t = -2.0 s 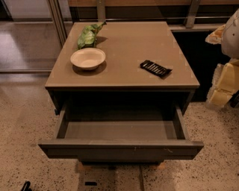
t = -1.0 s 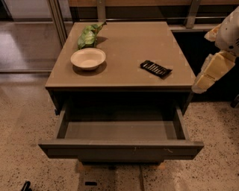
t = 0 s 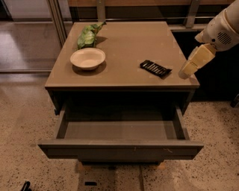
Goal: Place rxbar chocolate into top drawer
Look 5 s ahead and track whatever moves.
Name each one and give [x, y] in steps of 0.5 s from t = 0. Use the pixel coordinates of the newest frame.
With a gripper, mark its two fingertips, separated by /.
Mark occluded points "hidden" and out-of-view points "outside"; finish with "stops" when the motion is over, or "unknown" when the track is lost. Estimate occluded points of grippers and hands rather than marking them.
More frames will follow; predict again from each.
robot gripper: [182, 76]/[195, 38] [177, 81]/[192, 43] [171, 85]/[188, 48] [164, 87]/[179, 51] [157, 88]/[170, 54] [156, 86]/[168, 56] [156, 86]/[169, 56] [154, 86]/[168, 57] [152, 85]/[166, 59] [151, 85]/[164, 59] [150, 84]/[164, 59]

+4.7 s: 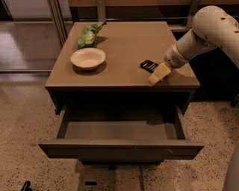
black rxbar chocolate bar: [156, 69] [156, 69] [156, 69] [156, 69] [156, 69] [156, 69] [156, 69] [156, 69] [156, 69] [159, 70] [160, 74]
robot gripper: [150, 84]/[164, 59] [150, 85]/[164, 59] [150, 83]/[163, 60] [149, 81]/[161, 62] [150, 76]/[157, 65] [151, 76]/[157, 65] [152, 74]/[157, 65] [154, 72]/[157, 65] [154, 72]/[157, 64] [159, 73]/[162, 64] [160, 78]/[164, 69]

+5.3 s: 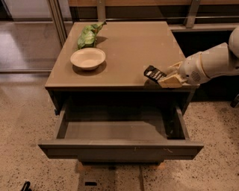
black rxbar chocolate bar: [159, 77] [160, 81] [161, 91] [160, 104] [157, 109] [155, 112] [156, 115] [157, 118] [155, 119] [154, 122] [155, 128]
robot gripper: [159, 82]/[164, 72] [160, 86]/[165, 76] [161, 97]/[166, 86] [158, 109]/[165, 98] [155, 112]/[161, 104] [153, 114]/[159, 106] [152, 116]/[159, 109] [152, 118]/[159, 111] [150, 119]/[159, 111] [148, 121]/[159, 110] [145, 127]/[161, 107]

